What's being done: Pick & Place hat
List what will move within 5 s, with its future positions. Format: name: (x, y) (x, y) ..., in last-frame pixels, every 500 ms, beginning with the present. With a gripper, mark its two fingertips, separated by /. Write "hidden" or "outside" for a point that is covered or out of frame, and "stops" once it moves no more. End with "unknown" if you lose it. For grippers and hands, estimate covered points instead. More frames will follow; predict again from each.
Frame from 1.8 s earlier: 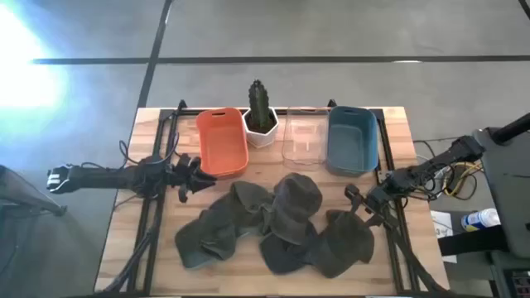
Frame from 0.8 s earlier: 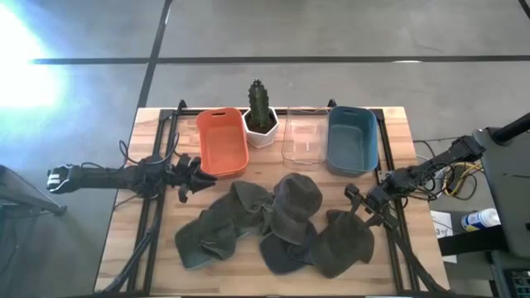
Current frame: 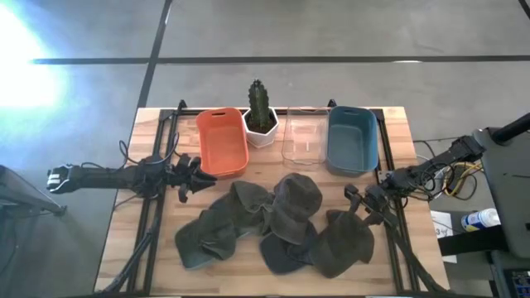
gray baseball cap: (296, 206) (296, 206) (296, 206) (296, 206) (296, 206) (297, 203) (298, 200) (302, 196) (303, 191) (299, 163) (308, 139)
robot's right gripper: (356, 228)/(346, 220) (339, 201)/(334, 198) (329, 197)/(328, 197) (319, 214)/(324, 206) (293, 238)/(299, 228) (289, 239)/(296, 230) (282, 234)/(288, 225) (292, 215)/(298, 209) (315, 197)/(315, 197) (317, 167)/(317, 167) (323, 148)/(323, 147)

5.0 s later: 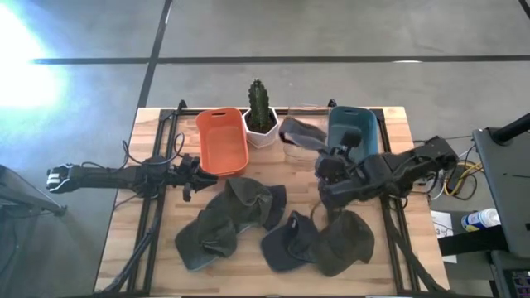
gray baseball cap: (308, 139) (325, 123) (342, 107) (348, 119) (350, 136) (352, 141) stops
robot's right gripper: (323, 148)/(323, 147) (339, 175)/(339, 174) (370, 118)/(370, 118) (368, 125)/(369, 125) (366, 144)/(367, 143) (354, 162)/(358, 155) (340, 187)/(345, 175) (310, 217)/(313, 205) (291, 230)/(292, 217) (279, 240)/(277, 228) (286, 235)/(284, 223)

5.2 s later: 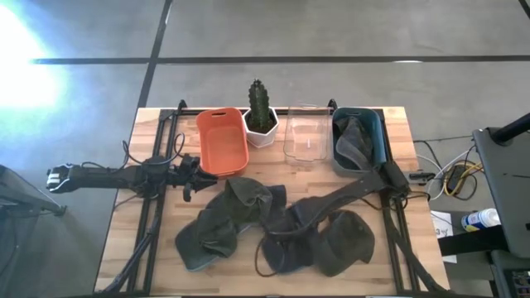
dark gray baseball cap: (342, 243) (342, 243) (342, 243) (342, 243) (344, 243) (347, 245) (350, 249) (350, 249) (350, 249) (350, 248) (344, 232)
robot's right gripper: (300, 250)/(300, 237) (317, 271)/(320, 258) (319, 273)/(325, 261) (309, 249)/(311, 237) (325, 232)/(325, 222) (336, 236)/(335, 228) (339, 237)/(337, 229) (340, 229)/(336, 220) (356, 235)/(348, 226) (354, 238)/(351, 232) (347, 226)/(347, 226)

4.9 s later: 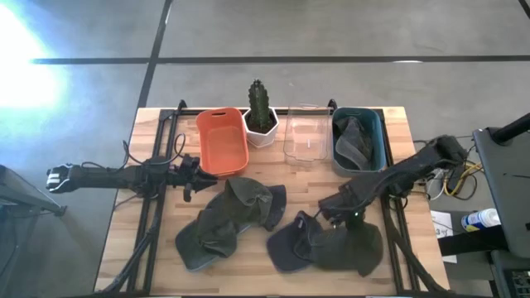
dark gray baseball cap: (349, 248) (334, 175) (361, 136) (358, 142) (354, 144) stops
navy baseball cap: (296, 243) (298, 243) (298, 243) (298, 243) (298, 243) (298, 243) (298, 243) (298, 243) (298, 243) (299, 245) (291, 254)
robot's right gripper: (352, 232)/(352, 232) (351, 163)/(351, 163) (375, 148)/(375, 148) (366, 154)/(366, 154) (361, 160)/(368, 160) (356, 145)/(367, 143) (345, 158)/(354, 152) (302, 209)/(304, 198) (286, 232)/(285, 221) (279, 242)/(278, 233) (280, 242)/(280, 239)

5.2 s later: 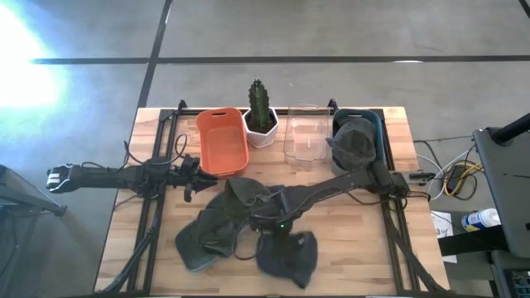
navy baseball cap: (287, 257) (298, 201) (308, 144) (311, 124) (309, 128) (306, 132) stops
robot's right gripper: (277, 237)/(278, 237) (296, 165)/(296, 165) (328, 111)/(328, 111) (327, 106)/(327, 106) (317, 112)/(318, 112) (311, 121)/(314, 120) (304, 126)/(312, 123) (291, 176)/(296, 169) (281, 226)/(284, 217) (270, 230)/(272, 215) (268, 217)/(270, 205)

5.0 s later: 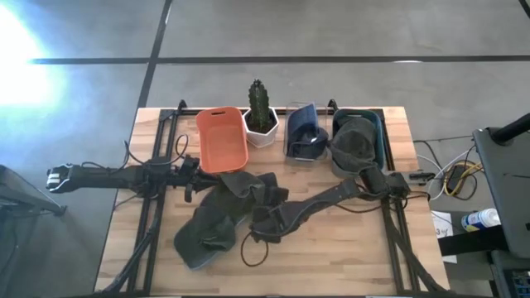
navy baseball cap: (251, 196) (250, 198) (276, 185) (296, 133) (306, 118) (307, 119) (310, 123) (309, 126) (309, 131) stops
olive green baseball cap: (234, 198) (232, 198) (234, 196) (256, 199) stops
robot's right gripper: (268, 217)/(270, 205) (265, 215)/(266, 215) (266, 192)/(267, 191) (290, 141)/(290, 141) (302, 109)/(302, 109) (291, 108)/(291, 108) (304, 111)/(305, 111) (308, 120)/(308, 120) (302, 121)/(302, 121) (302, 133)/(304, 135) (300, 147)/(303, 149)

